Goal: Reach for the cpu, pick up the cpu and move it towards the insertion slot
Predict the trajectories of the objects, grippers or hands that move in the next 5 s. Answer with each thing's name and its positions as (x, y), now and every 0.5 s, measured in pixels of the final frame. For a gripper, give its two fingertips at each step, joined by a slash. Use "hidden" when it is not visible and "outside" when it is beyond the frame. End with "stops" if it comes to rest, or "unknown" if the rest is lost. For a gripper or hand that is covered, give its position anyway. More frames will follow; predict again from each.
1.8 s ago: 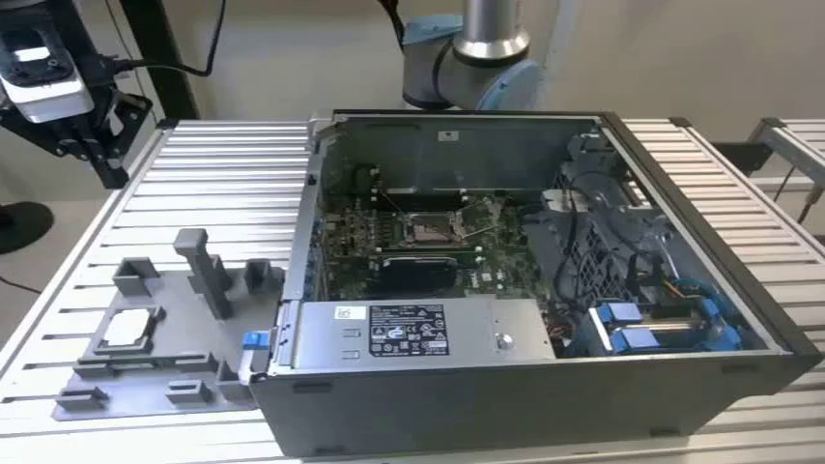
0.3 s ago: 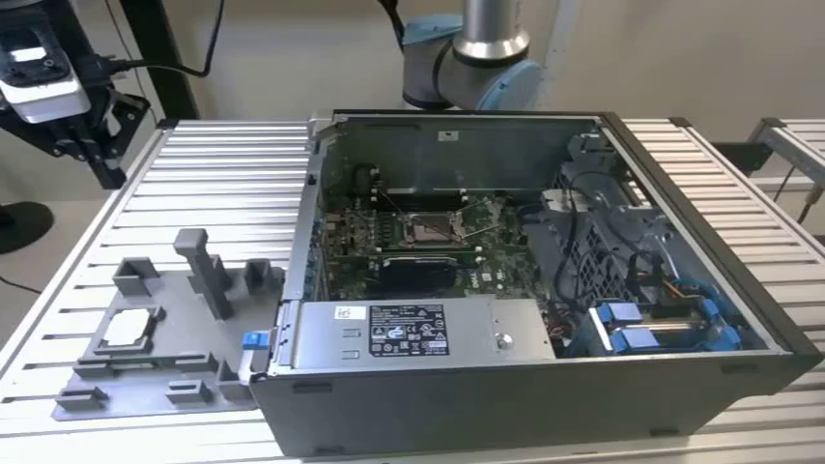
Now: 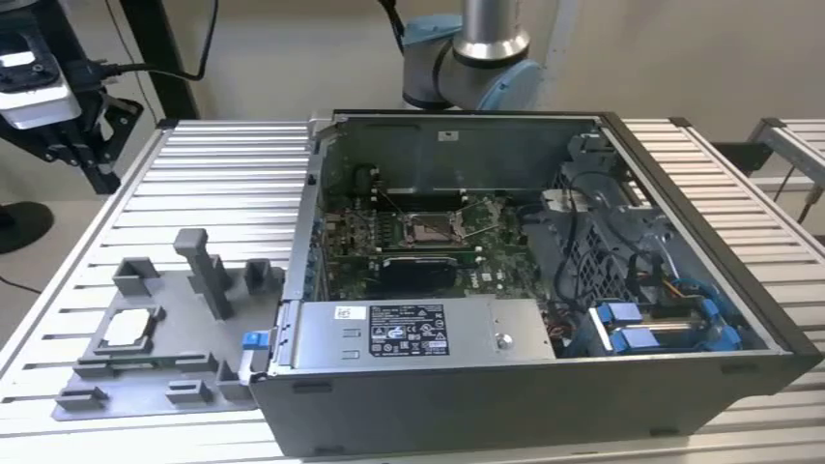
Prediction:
gripper: (121, 186)/(121, 186) (109, 197)/(109, 197) (92, 202)/(92, 202) (102, 199)/(78, 199) (131, 190)/(37, 193) (131, 190)/(37, 193) (131, 190)/(36, 193) (131, 191)/(37, 194) (134, 197)/(41, 200) (137, 204)/(45, 207) (139, 208)/(48, 211)

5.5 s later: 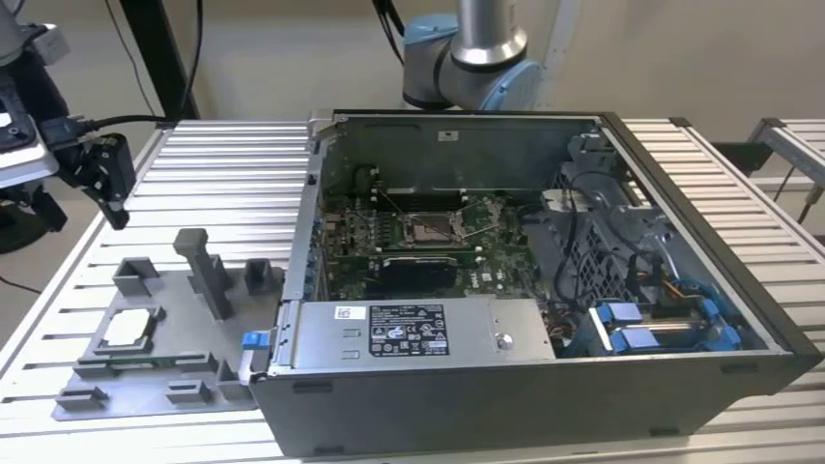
gripper: (141, 214)/(52, 218) (143, 221)/(55, 224) (145, 227)/(58, 231) (146, 233)/(61, 237) (148, 239)/(64, 243) (151, 244)/(68, 248) (151, 244)/(69, 249) (152, 250)/(71, 254) (153, 255)/(72, 260) (154, 261)/(74, 265) (156, 267)/(77, 271)

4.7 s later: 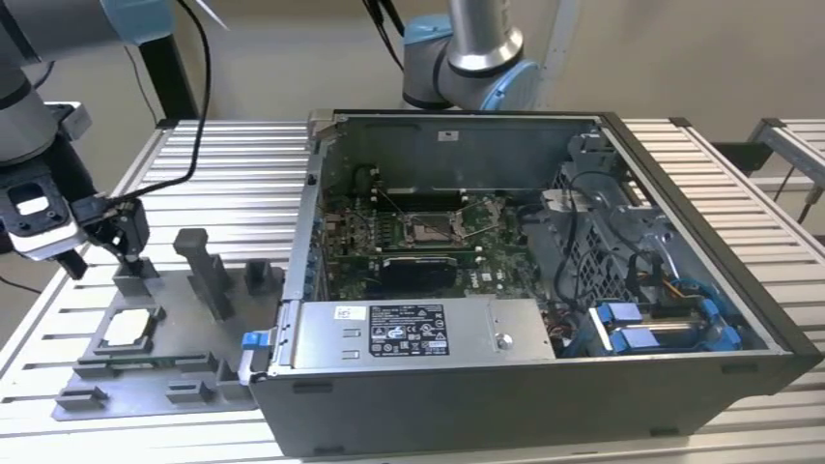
gripper: (155, 263)/(75, 268) (156, 270)/(77, 275) (157, 281)/(78, 285) (159, 287)/(81, 292) (160, 290)/(82, 297) (160, 296)/(82, 302) (162, 299)/(84, 306) (164, 302)/(87, 309) (167, 306)/(90, 313) (169, 309)/(93, 317) (171, 312)/(96, 320)

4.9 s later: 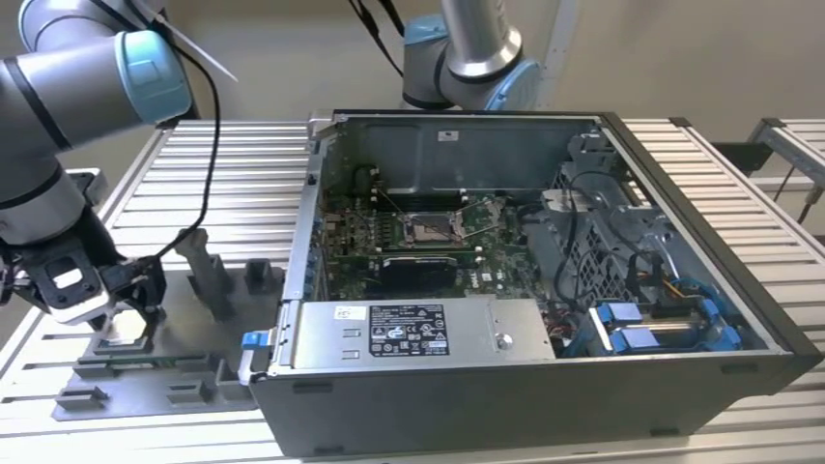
gripper: (171, 312)/(95, 320) (172, 315)/(98, 322) (173, 315)/(98, 323) (172, 317)/(97, 325) (172, 319)/(96, 327) (172, 319)/(97, 327) (172, 319)/(97, 327) (139, 328)/(139, 328) stops

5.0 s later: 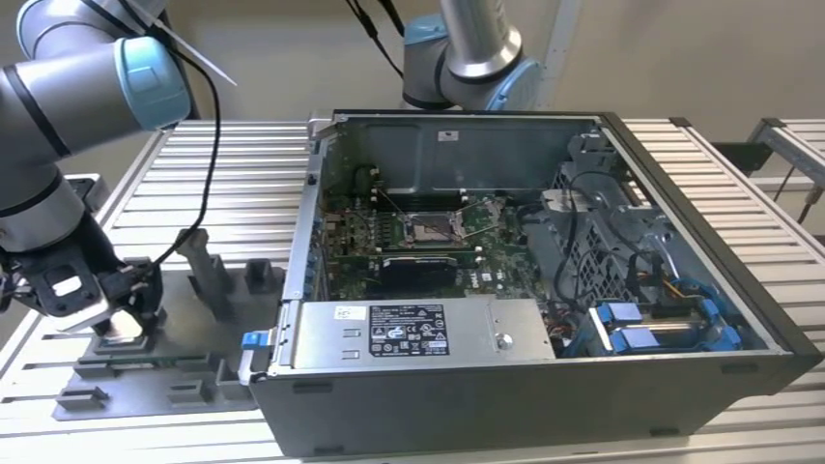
silver square CPU: (124, 324) (119, 318) (114, 312) (109, 306) (104, 300) (100, 295) (96, 291) (93, 287) (89, 282) (84, 278) (79, 272)
gripper: (138, 326)/(138, 326) (132, 319)/(132, 319) (126, 311)/(126, 311) (123, 306)/(123, 306) (120, 302)/(120, 302) (115, 295)/(115, 295) (111, 290)/(111, 290) (109, 287)/(109, 287) (107, 284)/(107, 284) (104, 280)/(104, 280) (98, 273)/(98, 273)

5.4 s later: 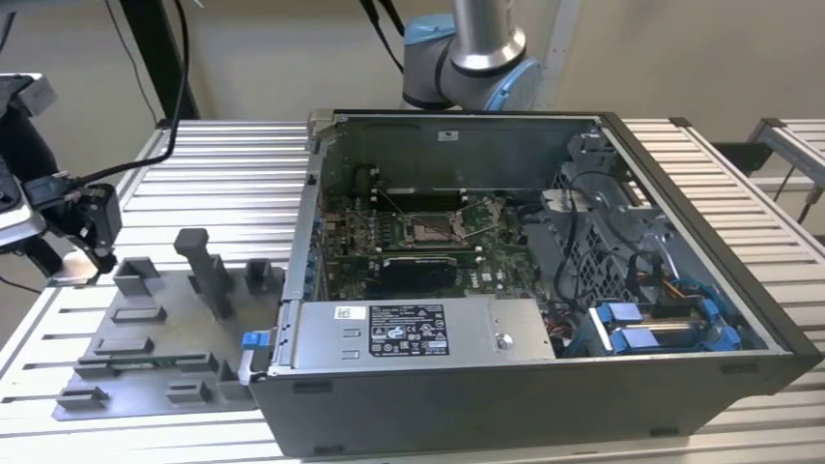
silver square CPU: (75, 267) (65, 256) (57, 246) (49, 236) (37, 222) (29, 212) (24, 206) (22, 202) (24, 202) (32, 201) (48, 201)
gripper: (92, 265)/(92, 265) (86, 257)/(86, 257) (77, 245)/(77, 245) (67, 232)/(67, 232) (59, 221)/(59, 221) (53, 213)/(53, 213) (47, 205)/(47, 205) (46, 203)/(46, 203) (46, 203)/(46, 203) (54, 203)/(54, 203) (71, 202)/(71, 202)

